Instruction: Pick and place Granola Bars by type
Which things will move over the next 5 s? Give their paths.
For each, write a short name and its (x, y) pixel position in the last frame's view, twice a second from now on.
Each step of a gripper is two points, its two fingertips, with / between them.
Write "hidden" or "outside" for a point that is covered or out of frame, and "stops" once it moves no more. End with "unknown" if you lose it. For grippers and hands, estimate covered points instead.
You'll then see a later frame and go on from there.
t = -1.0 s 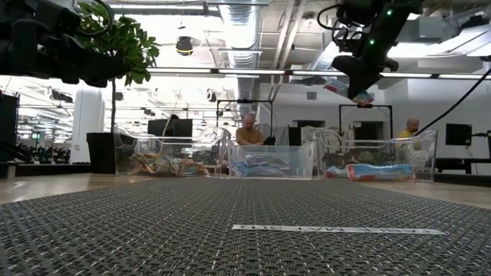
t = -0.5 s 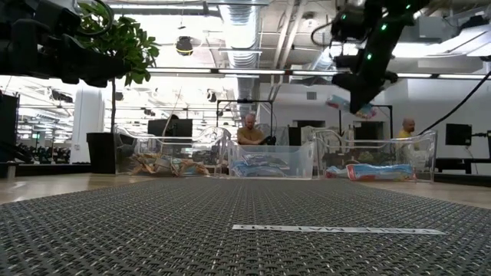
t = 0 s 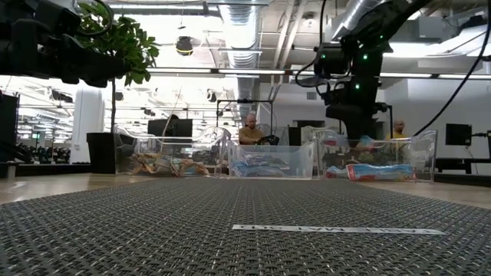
blue and red granola bar: (349, 143) (349, 152) (350, 161) stops
robot's right gripper: (355, 144)/(356, 143) (360, 148)/(362, 147) (357, 142)/(360, 140) (353, 78)/(355, 81) (414, 38)/(396, 48) (434, 52)/(414, 60) (434, 65)/(415, 71) (434, 69)/(416, 76) stops

